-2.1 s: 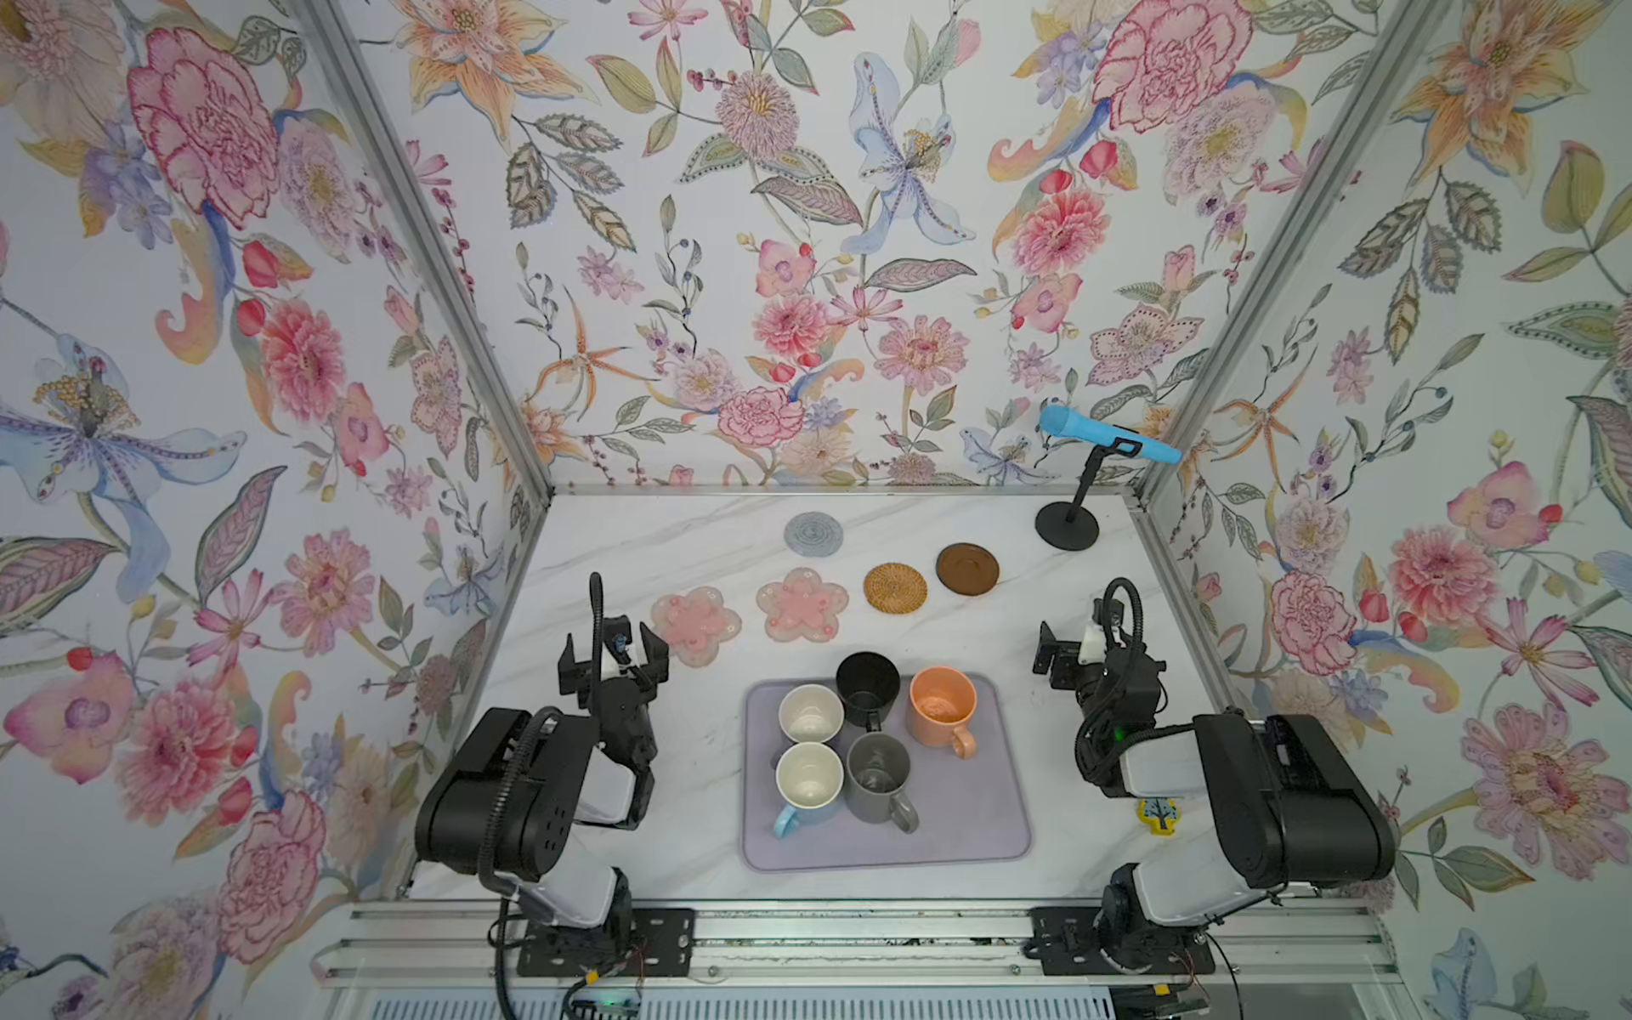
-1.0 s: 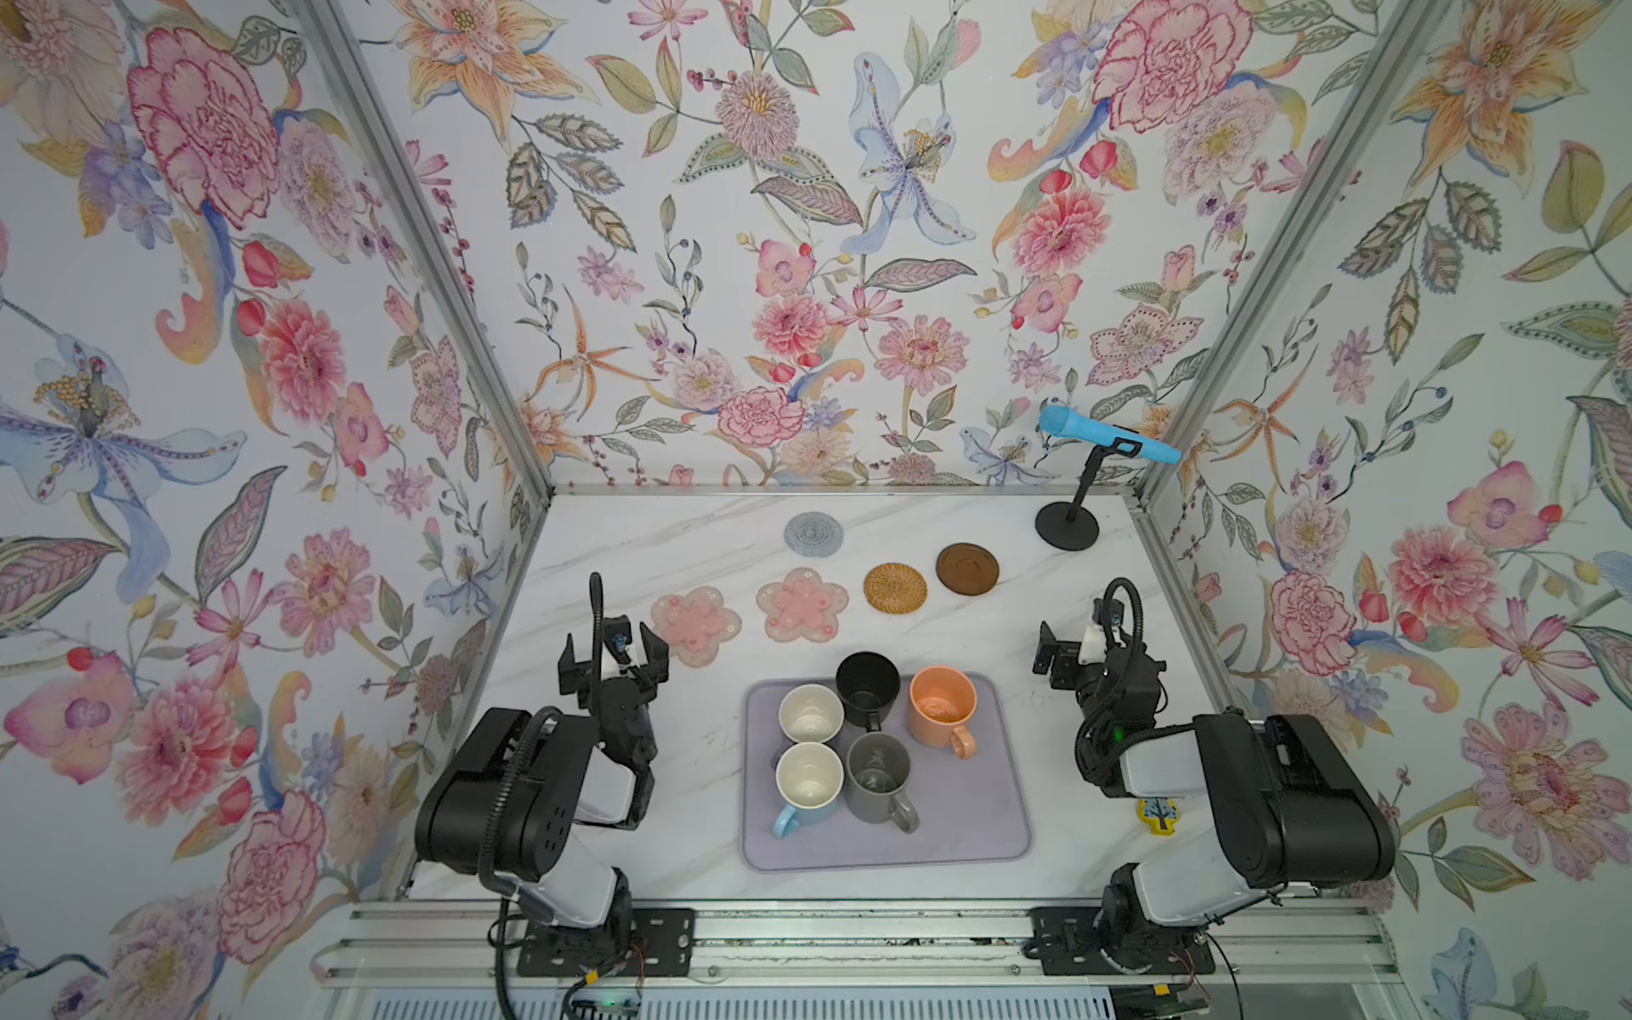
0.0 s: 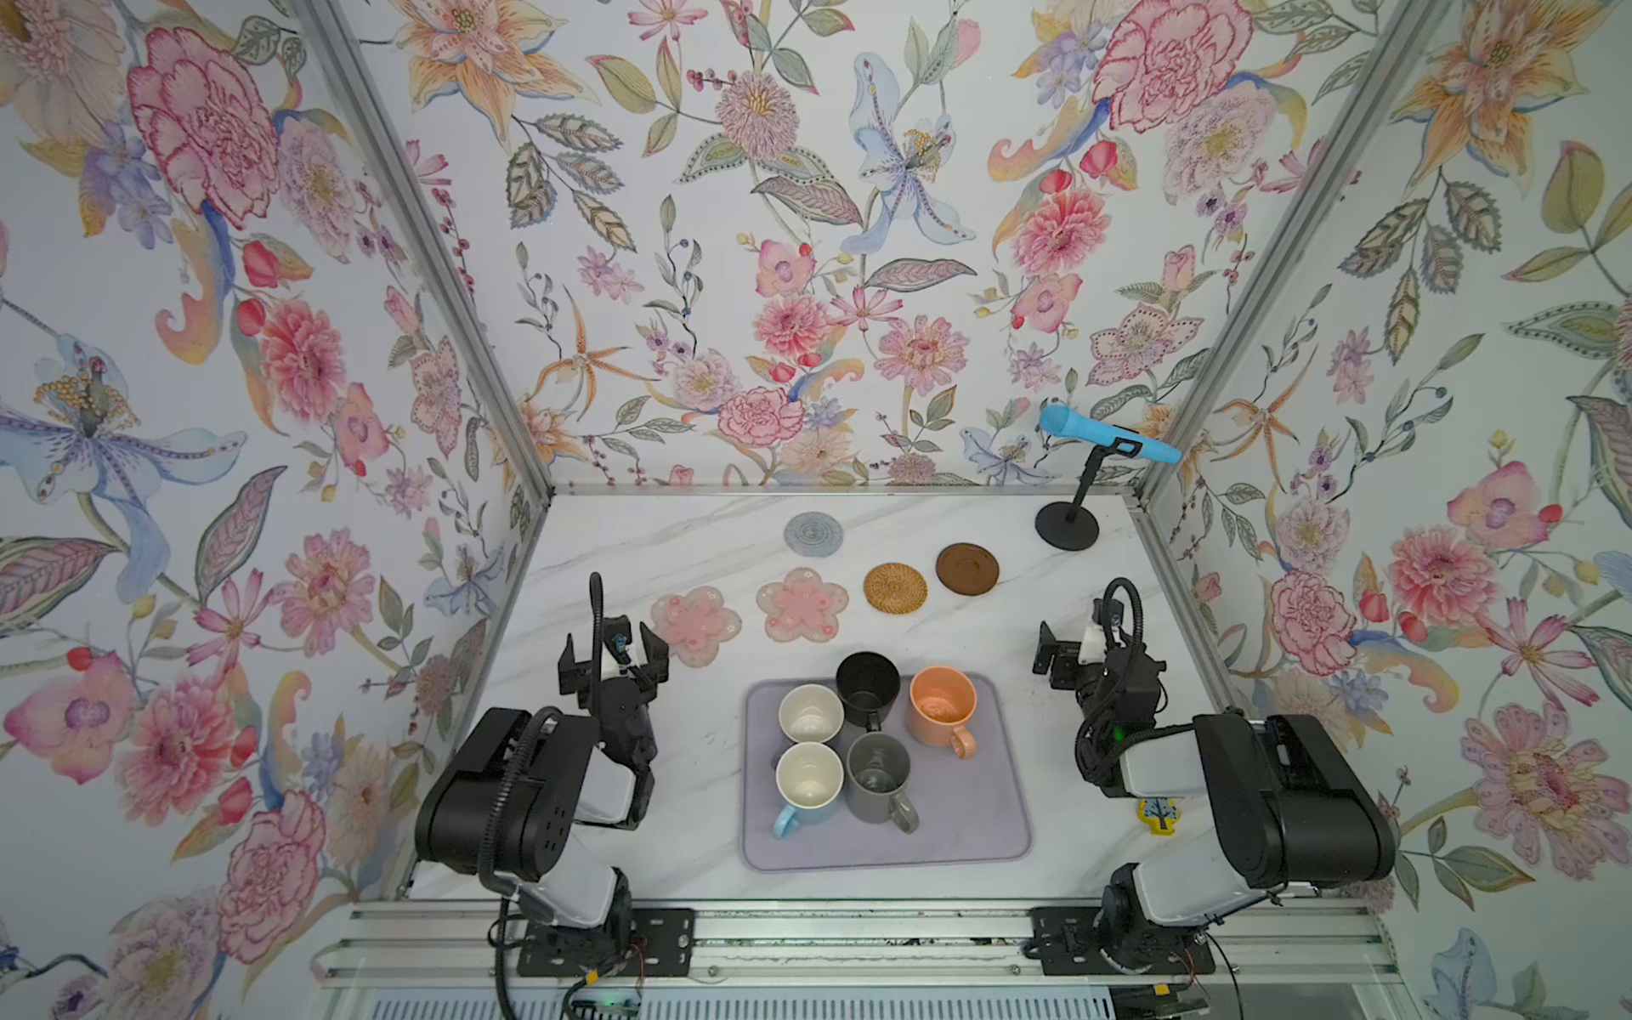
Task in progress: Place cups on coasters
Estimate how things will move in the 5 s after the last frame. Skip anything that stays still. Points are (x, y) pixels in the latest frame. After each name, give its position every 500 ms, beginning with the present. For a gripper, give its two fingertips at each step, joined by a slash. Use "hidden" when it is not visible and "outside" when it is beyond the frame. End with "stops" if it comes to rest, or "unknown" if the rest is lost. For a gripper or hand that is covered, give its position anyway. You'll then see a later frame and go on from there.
left gripper: (569, 632)/(643, 625) (569, 630)/(643, 620) (570, 611)/(642, 601) (572, 587)/(641, 579) (574, 564)/(640, 556) (606, 556)/(656, 547) (637, 558)/(672, 548) (660, 595)/(691, 588) (684, 633)/(710, 627) stops
right gripper: (1043, 622)/(1112, 625) (1043, 622)/(1112, 625) (1037, 599)/(1103, 602) (1030, 570)/(1092, 574) (1023, 541)/(1081, 546) (982, 539)/(1030, 541) (949, 541)/(989, 541) (949, 557)/(986, 557) (949, 573)/(982, 573) (955, 581)/(986, 581) (960, 586)/(991, 586)

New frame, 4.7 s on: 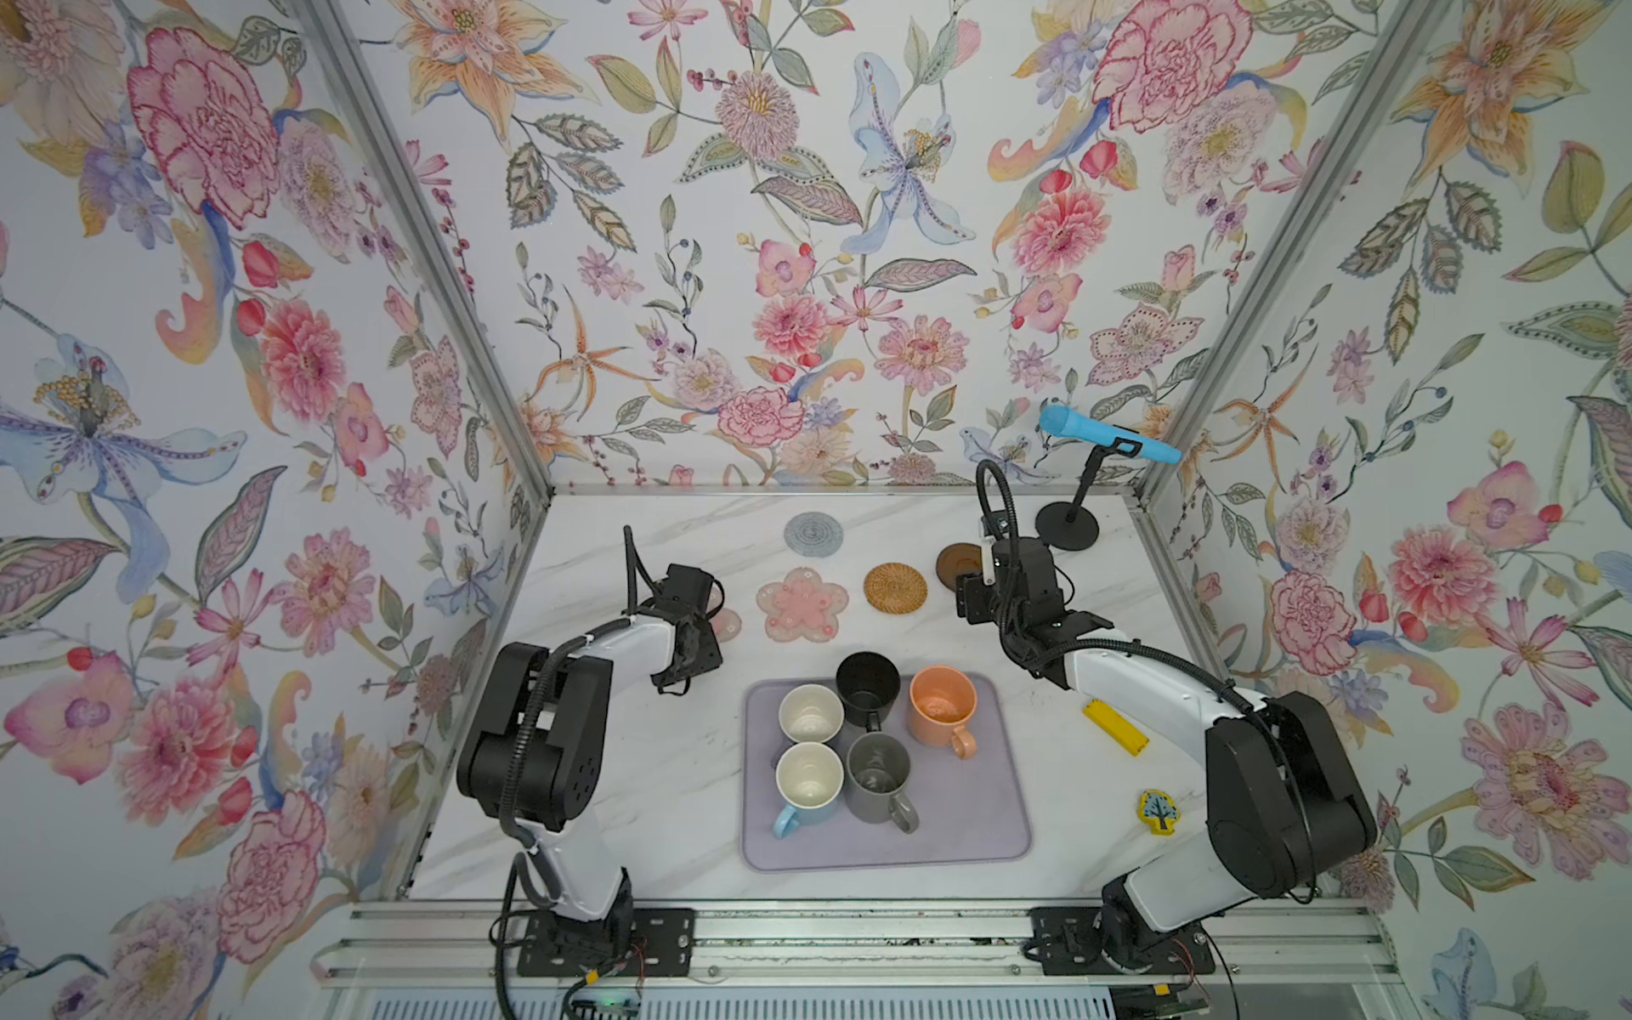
left gripper: (689, 643)/(714, 637) (691, 637)/(714, 632) (694, 632)/(717, 627) (699, 627)/(722, 622) (717, 630)/(741, 627) (730, 634)/(755, 632) (732, 635)/(757, 632) (715, 632)/(739, 628) (694, 627)/(717, 622) (701, 624)/(724, 620) (709, 621)/(732, 618)

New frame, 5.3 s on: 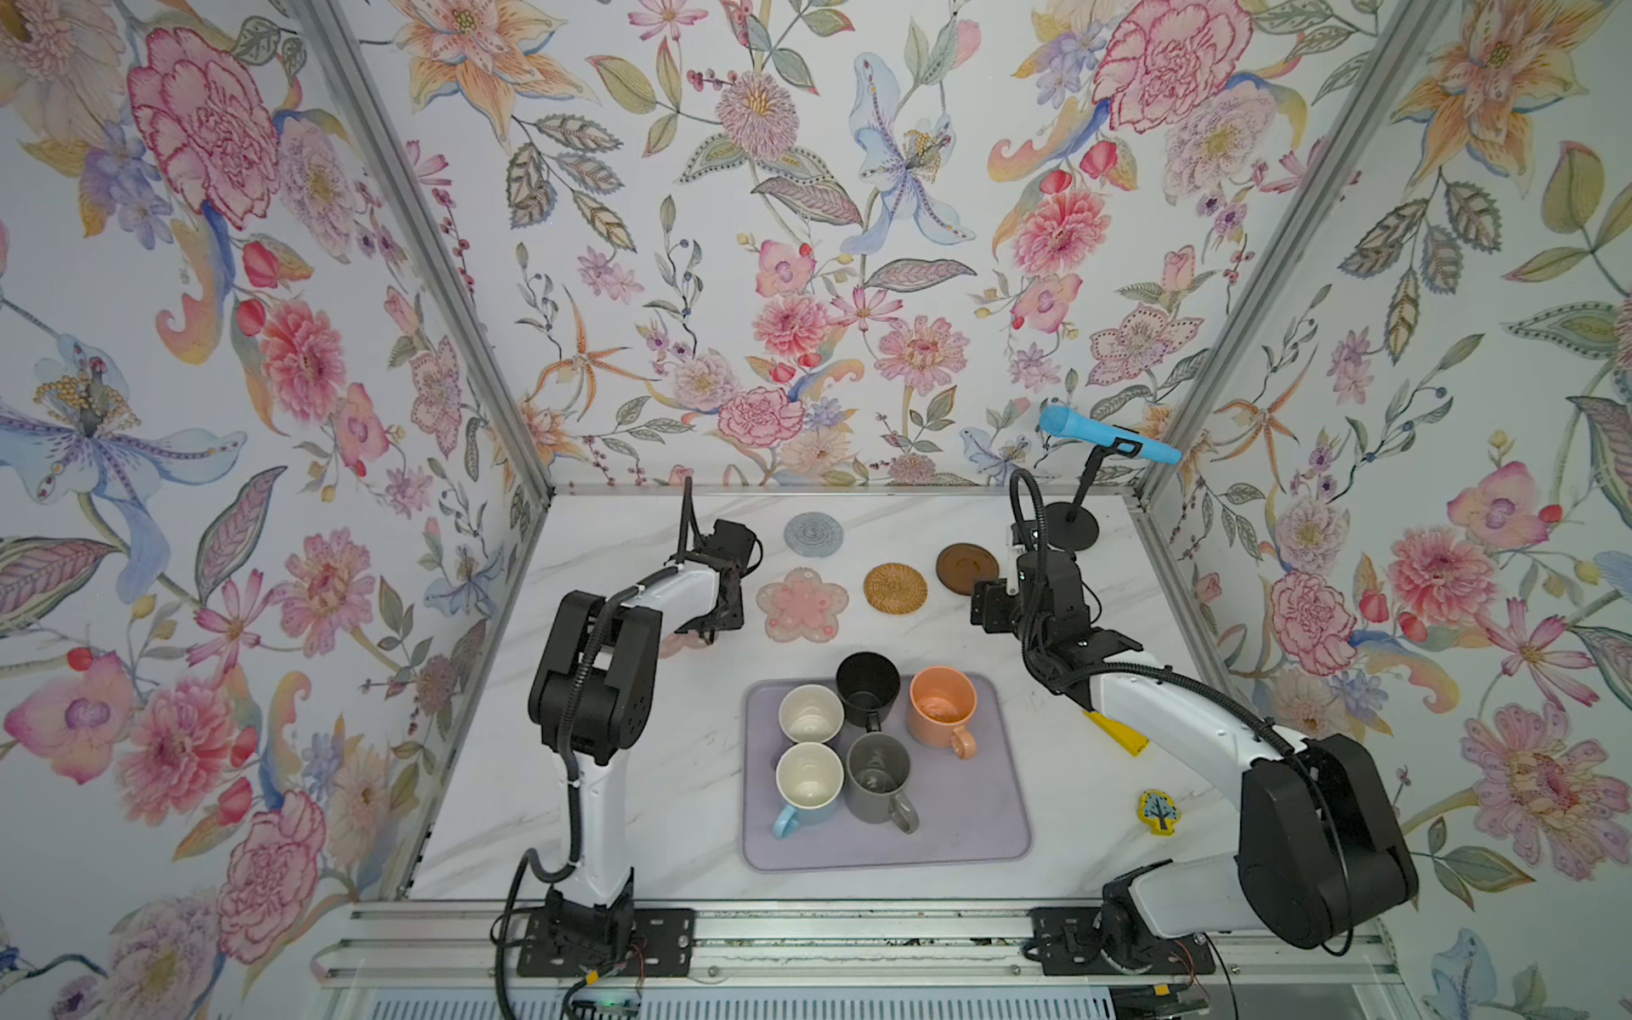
pink flower coaster: (671, 620) (660, 617) (630, 612) (622, 615) stops
left gripper: (714, 620)/(737, 617) (704, 617)/(727, 615) (655, 612)/(678, 609) (692, 601)/(717, 599) (729, 589)/(755, 589) (793, 594)/(819, 597) (831, 599)/(854, 604) (832, 618)/(855, 623) (825, 619)/(848, 624) (816, 618)/(839, 623) (789, 620)/(813, 624)
right gripper: (972, 592)/(1002, 592) (964, 597)/(995, 597) (961, 599)/(992, 599) (950, 592)/(981, 592) (938, 584)/(969, 584) stops

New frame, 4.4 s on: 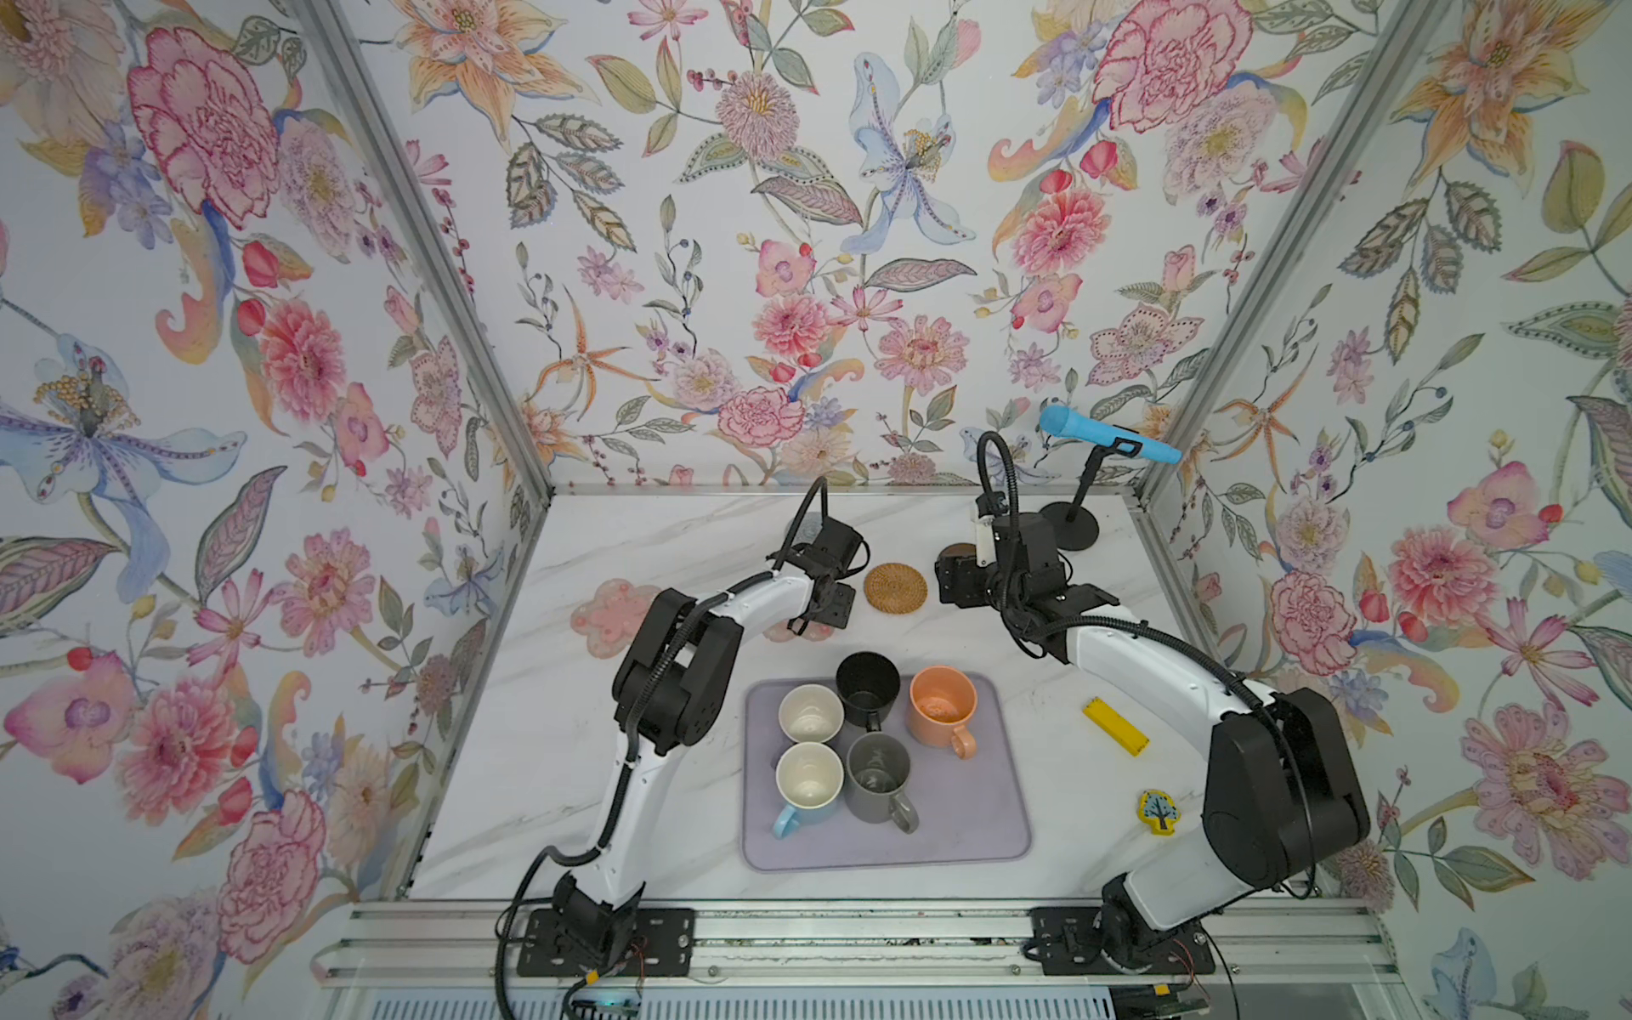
pink flower coaster: (796, 604) (777, 603) (759, 603) (744, 602) (744, 601) (743, 600) (742, 600) (739, 602) (732, 609) stops
left gripper: (821, 617)/(844, 622) (795, 620)/(819, 624) (768, 623)/(793, 626) (748, 621)/(773, 624) (753, 603)/(778, 606) (758, 585)/(782, 588) (761, 572)/(784, 575) (755, 576)/(778, 579) (742, 581)/(765, 584) (750, 546)/(773, 548) (764, 545)/(787, 547)
right gripper: (936, 566)/(966, 566) (938, 571)/(968, 571) (940, 575)/(970, 575) (942, 579)/(973, 579) (949, 579)/(979, 579) (956, 579)/(985, 579) stops

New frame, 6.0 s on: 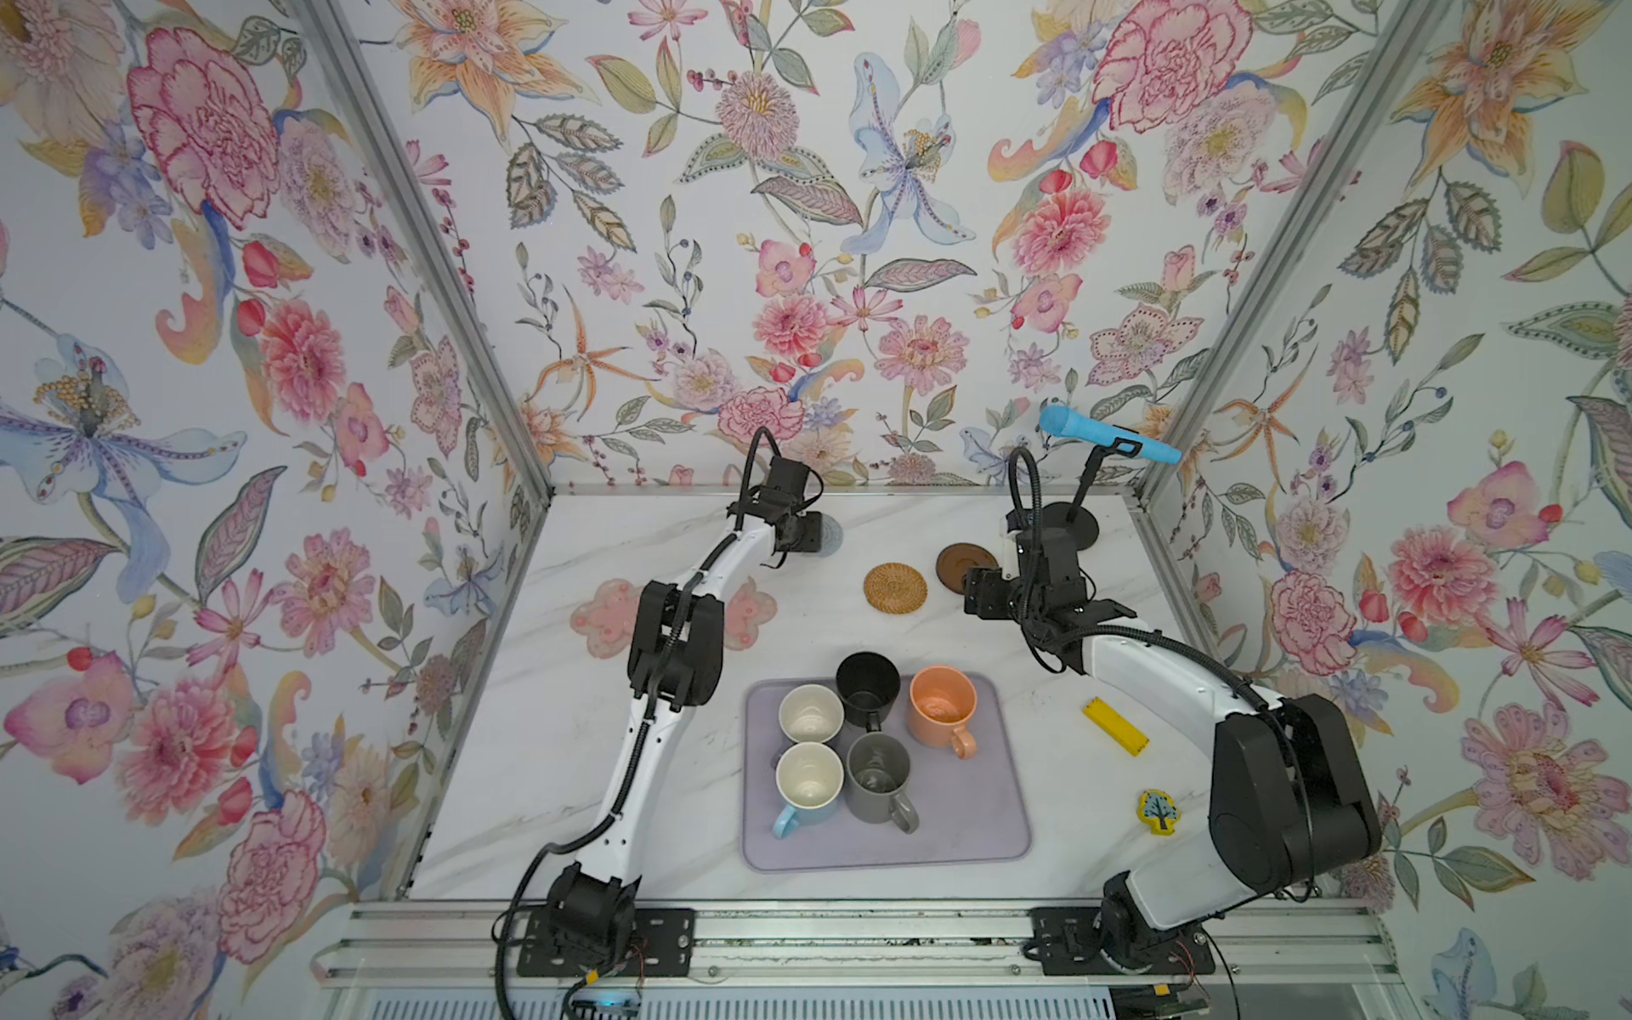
grey round coaster: (813, 533) (812, 538) (808, 551) (806, 561) (806, 561) (806, 583) (818, 601) stops
left gripper: (793, 543)/(816, 546) (792, 552)/(815, 555) (790, 568)/(813, 573) (789, 575)/(812, 580) (792, 570)/(815, 575) (793, 593)/(816, 598) (802, 611)/(825, 617) (805, 610)/(828, 616) (802, 597)/(825, 602) (783, 592)/(806, 597) (766, 598)/(789, 603)
right gripper: (966, 579)/(995, 579) (970, 580)/(998, 580) (972, 583)/(1000, 583) (975, 582)/(1003, 582) (978, 584)/(1007, 584) (977, 588)/(1005, 588) (977, 590)/(1005, 590) (971, 590)/(999, 589) (948, 590)/(967, 583) (913, 594)/(921, 580) (899, 597)/(903, 582)

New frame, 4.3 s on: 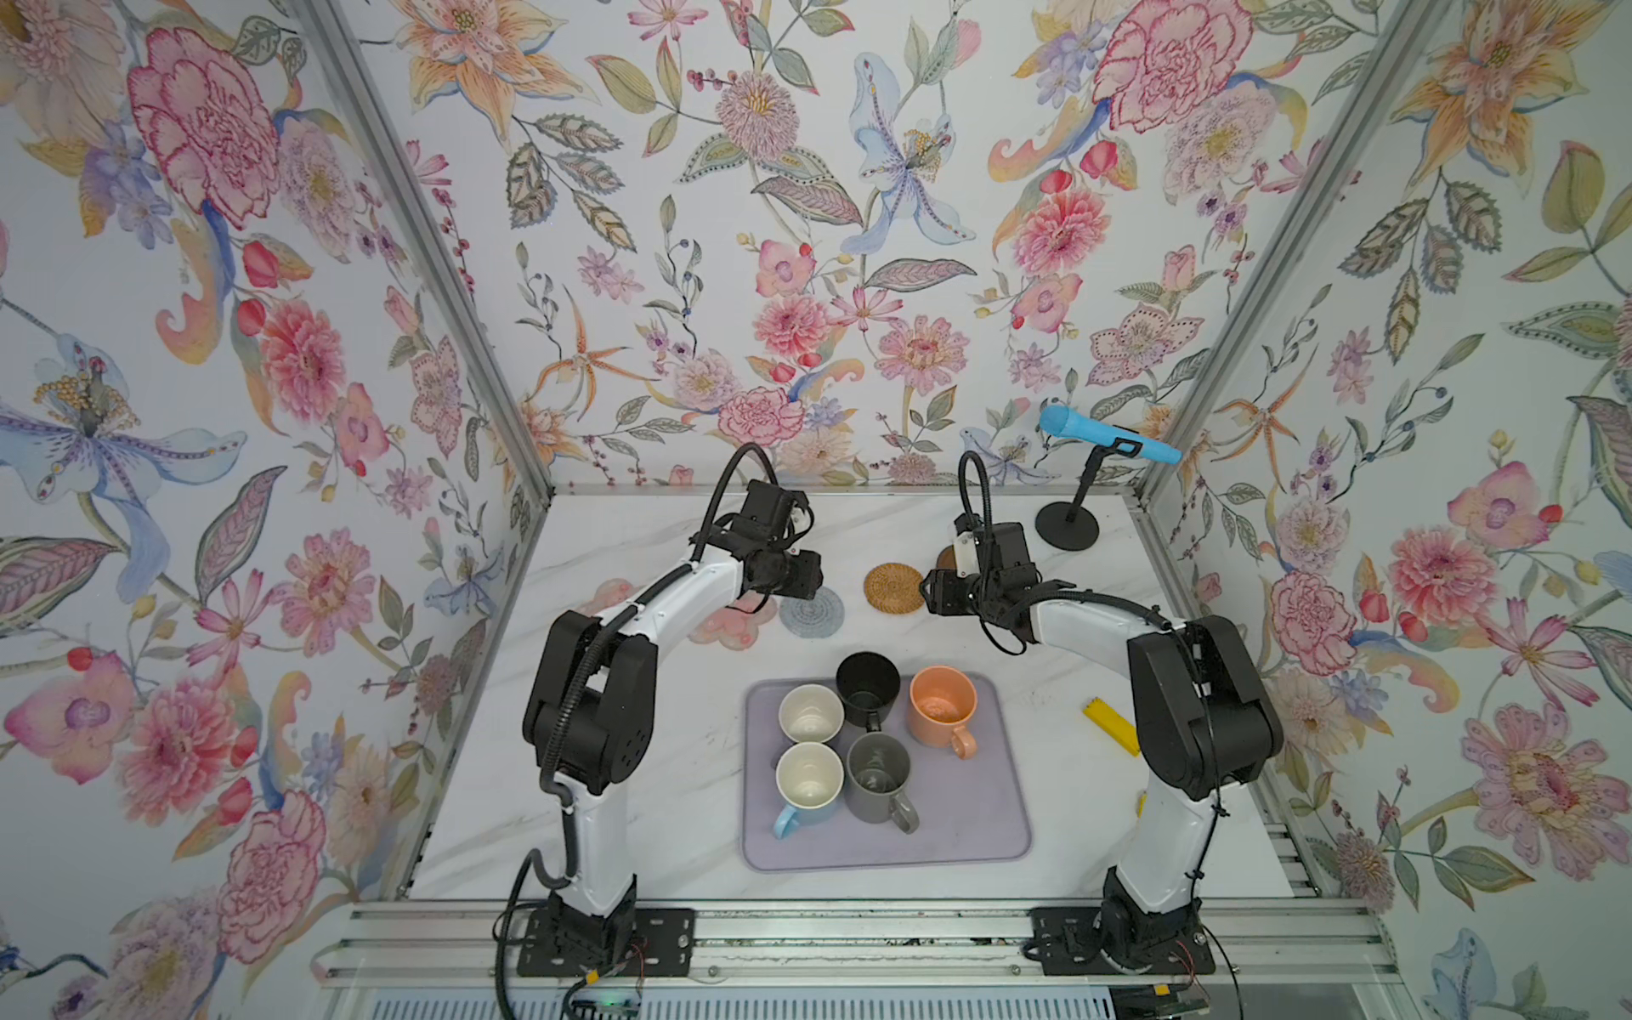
tan woven round coaster: (895, 586) (895, 586) (897, 591) (899, 596) (904, 602) stops
left gripper: (793, 586)/(816, 592) (768, 599)/(791, 604) (763, 595)/(786, 600) (758, 591)/(781, 597) stops

